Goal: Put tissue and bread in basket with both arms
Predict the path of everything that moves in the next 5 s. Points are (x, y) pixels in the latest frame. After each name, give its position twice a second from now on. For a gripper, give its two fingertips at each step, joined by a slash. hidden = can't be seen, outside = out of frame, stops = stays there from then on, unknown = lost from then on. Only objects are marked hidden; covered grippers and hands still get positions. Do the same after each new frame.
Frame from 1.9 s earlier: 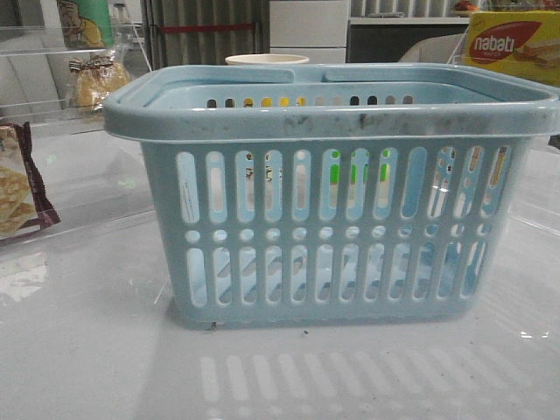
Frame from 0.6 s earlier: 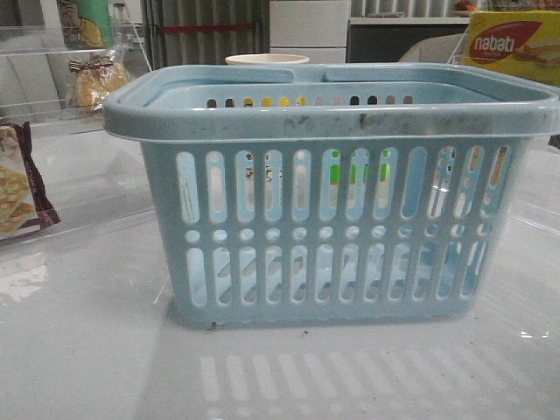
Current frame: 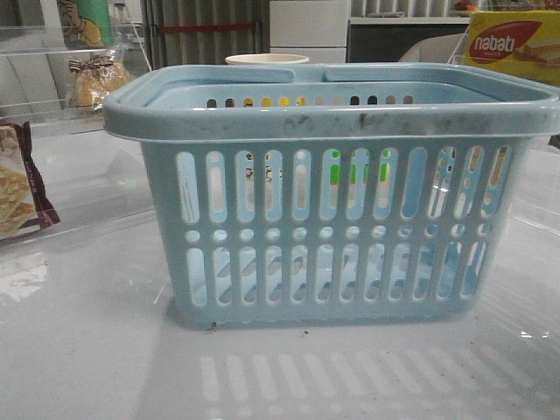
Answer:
black tissue pack: (557, 141) (557, 141) (557, 141) (557, 141) (556, 133) (554, 92) (552, 50) hidden (342, 49) (355, 205) (390, 255)
right gripper: outside outside outside outside outside outside outside outside (329, 24)/(367, 28) (316, 53)/(385, 60) outside

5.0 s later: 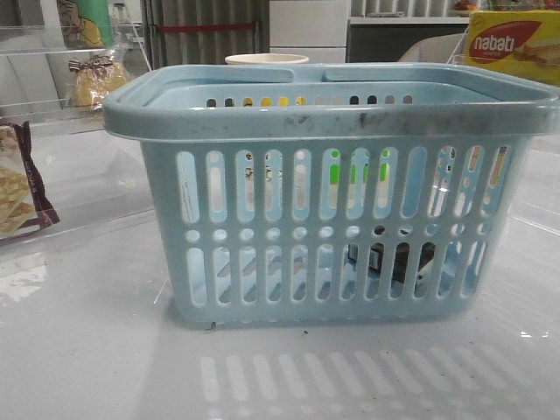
bread in clear wrapper: (100, 82) (100, 82) (100, 82) (100, 82) (100, 81) (94, 54) hidden (276, 9) (285, 142) (288, 214) (287, 219)
left gripper: outside outside (0, 31)/(78, 45) (24, 57)/(93, 63) (57, 82)/(104, 83) (61, 47)/(89, 48) outside outside (275, 85)/(328, 95) outside outside

